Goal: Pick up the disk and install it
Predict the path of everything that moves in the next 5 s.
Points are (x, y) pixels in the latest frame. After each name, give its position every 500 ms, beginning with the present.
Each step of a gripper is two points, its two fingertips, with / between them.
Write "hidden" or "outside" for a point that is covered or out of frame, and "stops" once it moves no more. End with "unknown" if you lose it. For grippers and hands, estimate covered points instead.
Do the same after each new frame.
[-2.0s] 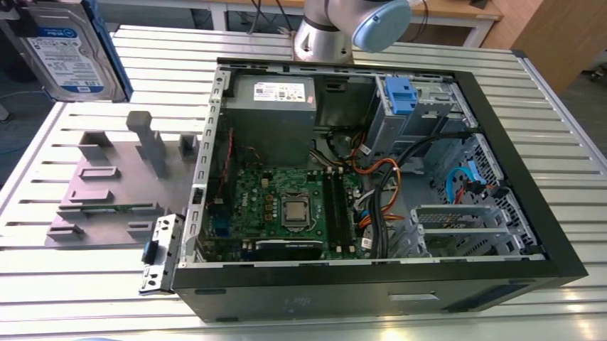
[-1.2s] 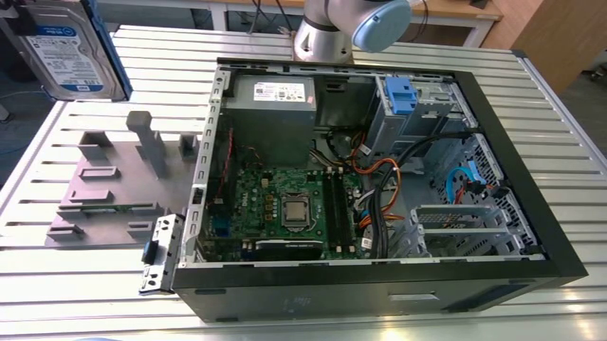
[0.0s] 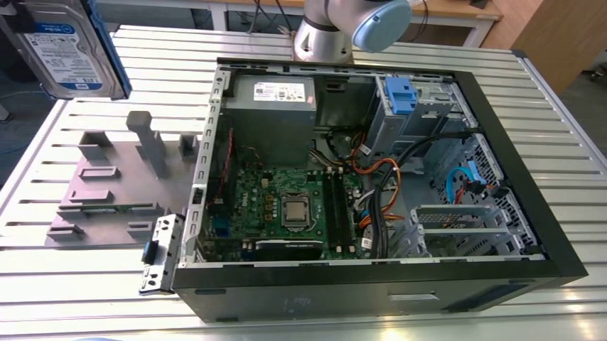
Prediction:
gripper: (38, 19)/(29, 32) (37, 18)/(28, 31) (37, 17)/(27, 29) (36, 16)/(27, 28) (35, 15)/(26, 27) (35, 14)/(25, 26) (34, 13)/(24, 25) (33, 11)/(23, 24) stops

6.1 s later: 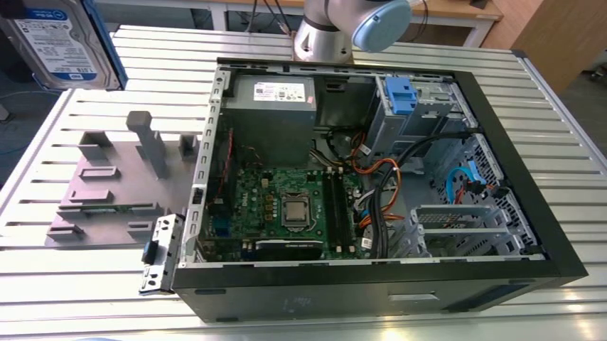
gripper: (30, 6)/(20, 18) (29, 5)/(19, 17) (28, 3)/(18, 16) (28, 2)/(17, 14) (27, 1)/(17, 13) (26, 0)/(16, 12) outside/(15, 11) outside/(15, 10) stops

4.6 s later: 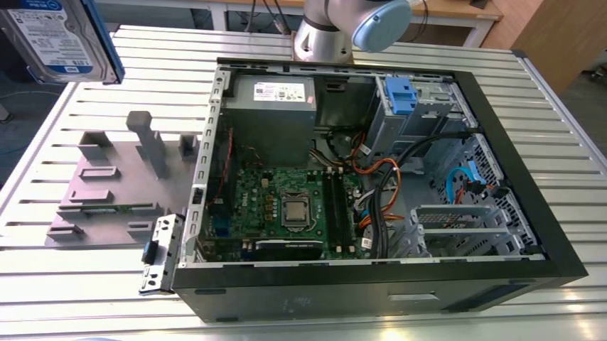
gripper: outside/(13, 8) outside/(12, 7) outside/(11, 5) outside/(11, 4) outside/(10, 3) outside/(9, 2) outside/(8, 1) outside outside stops

